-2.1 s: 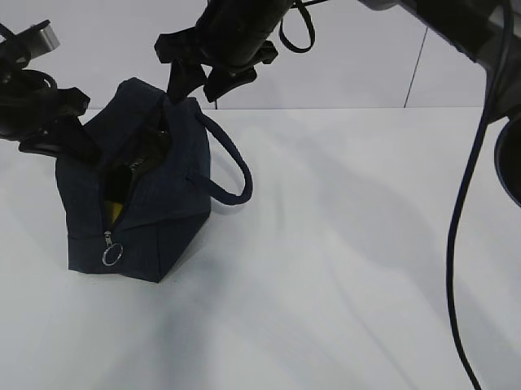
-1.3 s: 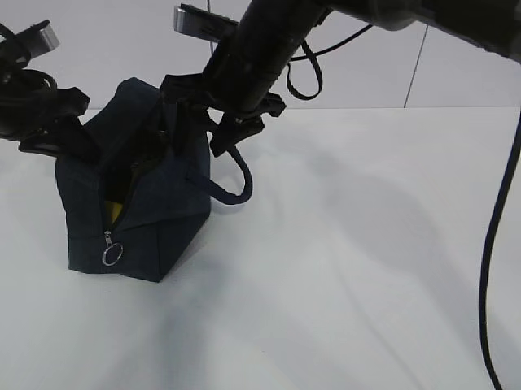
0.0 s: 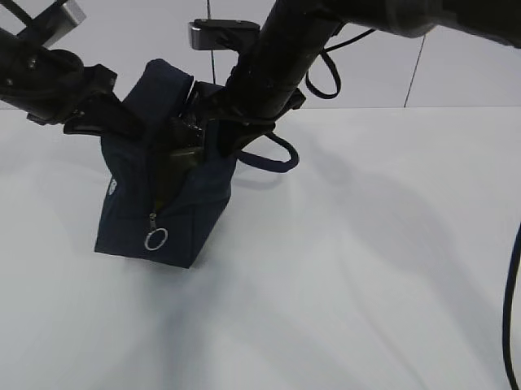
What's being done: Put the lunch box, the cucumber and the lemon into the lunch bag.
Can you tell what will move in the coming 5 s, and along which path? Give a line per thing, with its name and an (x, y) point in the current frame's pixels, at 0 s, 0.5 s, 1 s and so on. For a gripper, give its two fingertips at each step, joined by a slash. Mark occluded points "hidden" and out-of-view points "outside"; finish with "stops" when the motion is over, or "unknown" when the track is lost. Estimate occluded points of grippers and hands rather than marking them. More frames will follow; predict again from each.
navy lunch bag: (168, 167) (231, 161) (268, 158) (292, 158) (294, 165) (293, 167) stops
robot's left gripper: (143, 135)/(144, 134) (213, 124)/(214, 124) (264, 144)/(266, 144) (271, 132)/(273, 132) (272, 133)/(273, 133) (266, 145)/(279, 141) (267, 163)/(289, 157) (232, 155)/(247, 146) (239, 159)/(252, 151) (247, 156)/(255, 149) (247, 156)/(255, 149)
robot's right gripper: (219, 151)/(220, 150) (270, 133)/(271, 133) (316, 156)/(318, 155) (327, 131)/(329, 130) (319, 128)/(337, 123) (317, 108)/(340, 103) (304, 117)/(325, 111) (282, 196)/(299, 186) (284, 253)/(297, 236) (279, 276)/(290, 257) (275, 267)/(286, 247)

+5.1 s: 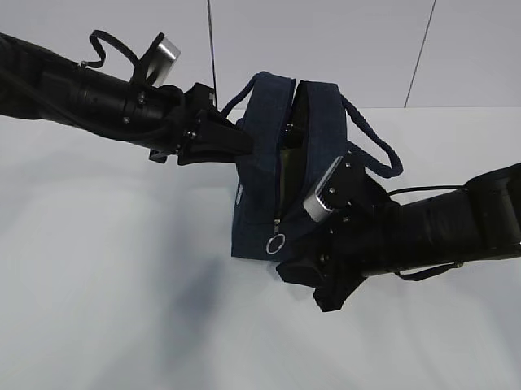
navy lunch bag: (291, 169) (291, 169) (293, 167) (294, 165) (295, 164) (294, 162) (294, 160) stops
robot's right gripper: (275, 276)/(286, 257) (262, 264)/(272, 246) (266, 266)/(277, 248) (277, 248)/(288, 230) (271, 255)/(282, 238) (259, 250)/(270, 233) (250, 245)/(261, 228) (250, 238)/(257, 228) (262, 233)/(262, 233) (269, 232)/(269, 232) (270, 239)/(270, 239)

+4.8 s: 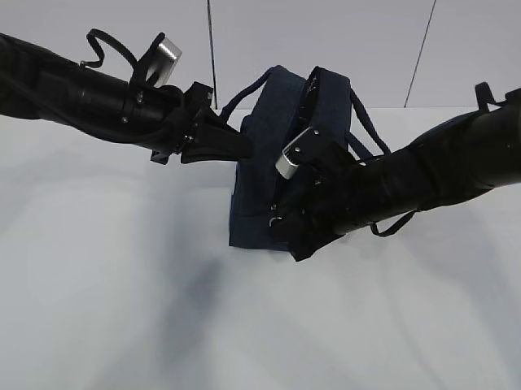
navy lunch bag: (291, 160) (288, 162) (286, 163) (286, 163) (286, 164) (286, 165) (286, 167) stops
robot's left gripper: (253, 154)/(253, 154) (253, 153)/(253, 153) (253, 152)/(253, 152) (252, 153)/(252, 153) (251, 154)/(251, 154) (251, 154)/(251, 154) (247, 160)/(247, 160) (250, 158)/(250, 158) (250, 158)/(250, 158) (247, 164)/(247, 164) (242, 172)/(242, 172)
robot's right gripper: (269, 236)/(269, 236) (272, 240)/(272, 240) (276, 225)/(276, 225) (283, 205)/(283, 205) (291, 187)/(291, 187) (282, 121)/(282, 121) (277, 112)/(277, 112) (295, 116)/(295, 116) (294, 84)/(294, 84) (293, 63)/(293, 63) (289, 55)/(289, 55)

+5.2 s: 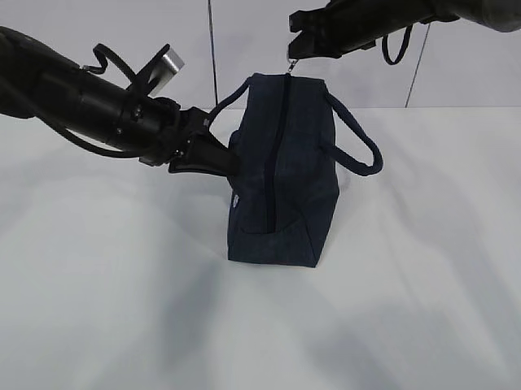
navy lunch bag: (285, 170) (269, 168) (241, 153) (232, 142) (230, 143) stops
robot's left gripper: (238, 175)/(238, 175) (208, 163)/(208, 163) (175, 108)/(175, 108) (168, 93)/(168, 93) (167, 93)/(167, 93) (166, 95)/(166, 95) (167, 96)/(167, 96) (169, 96)/(169, 96) (169, 97)/(169, 96) (172, 109)/(173, 109) (164, 100)/(168, 101)
robot's right gripper: (292, 53)/(292, 53) (314, 72)/(314, 72) (319, 69)/(319, 69) (317, 76)/(317, 76) (316, 86)/(316, 86) (311, 112)/(311, 112) (309, 130)/(309, 130) (308, 116)/(311, 118) (300, 114)/(319, 124) (300, 25)/(320, 35) (293, 9)/(311, 22)

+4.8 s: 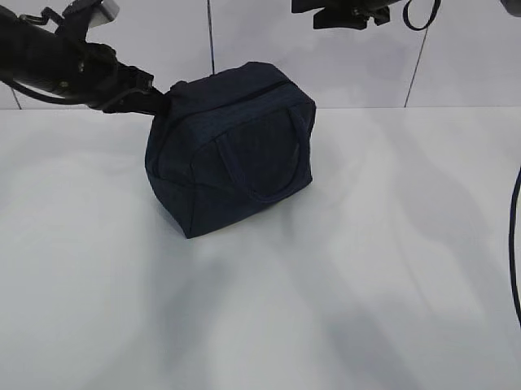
robot's left gripper: (170, 109)/(173, 109) (160, 88)/(164, 91) (137, 90)/(141, 99) (89, 18)/(94, 33) outside outside outside outside outside stops
robot's right gripper: (293, 10)/(311, 23) (290, 3)/(307, 17) (316, 28)/(337, 37) (328, 28)/(351, 38) outside outside outside outside outside outside outside

